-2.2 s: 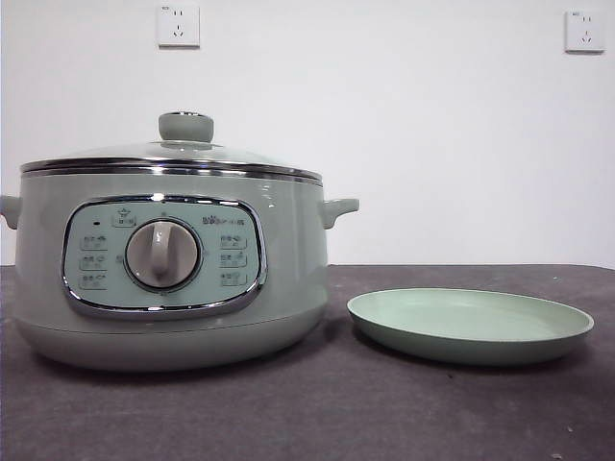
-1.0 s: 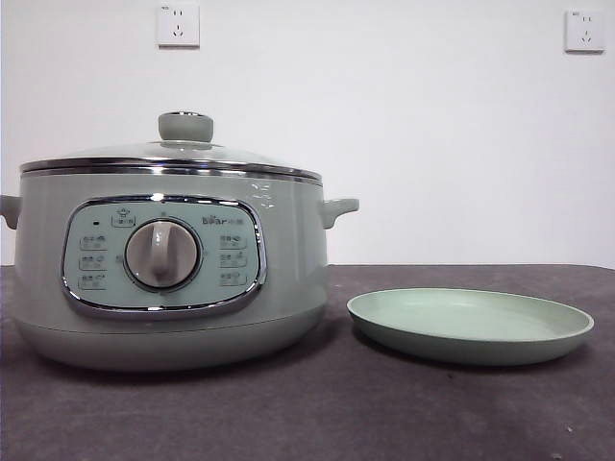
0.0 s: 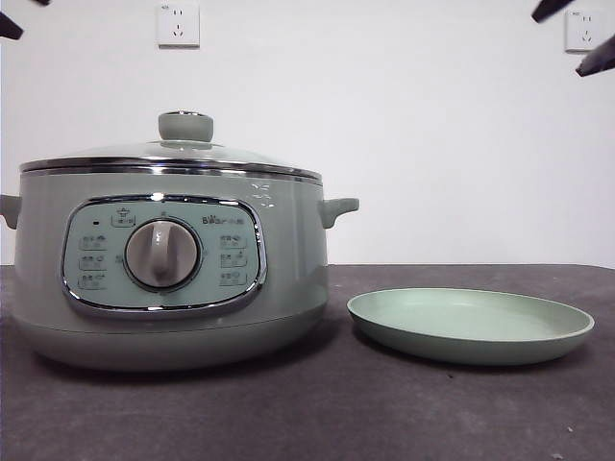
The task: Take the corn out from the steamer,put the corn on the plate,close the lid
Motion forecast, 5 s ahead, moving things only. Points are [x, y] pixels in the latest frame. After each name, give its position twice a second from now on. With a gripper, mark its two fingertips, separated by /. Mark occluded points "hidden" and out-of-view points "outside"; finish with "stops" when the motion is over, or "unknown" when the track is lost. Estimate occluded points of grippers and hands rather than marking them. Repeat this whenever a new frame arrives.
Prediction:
glass steamer lid with knob: [172, 154] [172, 154] [172, 154] [144, 119] [109, 76] [19, 0] [0, 0] [0, 0] [0, 0] [13, 0] [38, 0]
yellow corn cob: hidden hidden hidden hidden hidden hidden hidden hidden [205, 180] [288, 134] [385, 128]
left gripper: [20, 35]/[48, 3] [103, 58]/[157, 15] [152, 125]/[210, 102] [134, 95]/[189, 84] [102, 40]/[152, 39] outside outside outside outside outside outside
right gripper: [535, 18]/[578, 73] [528, 10]/[583, 80] [528, 10]/[583, 80] [473, 20]/[529, 88] [405, 33]/[460, 98] [208, 98]/[280, 136] [164, 194]/[231, 206] [171, 232]/[214, 235] [182, 206]/[216, 203] [268, 138]/[304, 126] [364, 139]/[397, 117]

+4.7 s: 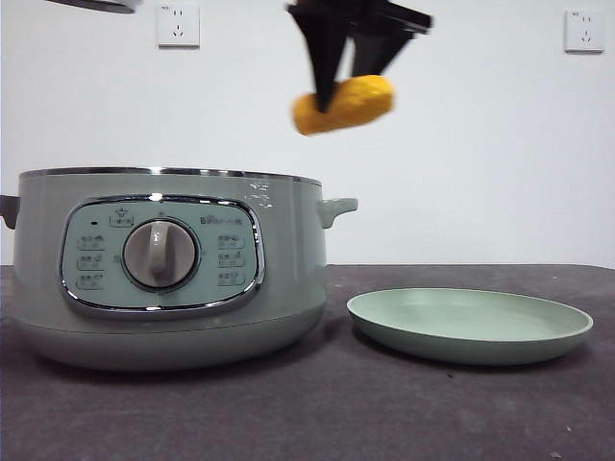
glass steamer lid with knob: [21, 0] [43, 0] [45, 0] [60, 0] [84, 10] [112, 48] [143, 106] [173, 154] stops
yellow corn cob: [343, 105] [405, 153] [434, 234] [454, 282] [467, 311] stops
left gripper: outside outside outside outside outside outside [134, 74]/[186, 73] [170, 133]/[218, 129] [165, 133]/[215, 130] [154, 130]/[213, 125] [148, 129]/[212, 122]
right gripper: [323, 110]/[358, 94] [383, 166]/[415, 142] [412, 248]/[444, 227] [431, 291]/[465, 274] [436, 293]/[483, 283] [435, 199]/[499, 200] [460, 81]/[526, 92] [508, 67]/[576, 76] [507, 67]/[575, 76] [508, 67]/[574, 74] [521, 36]/[582, 41]

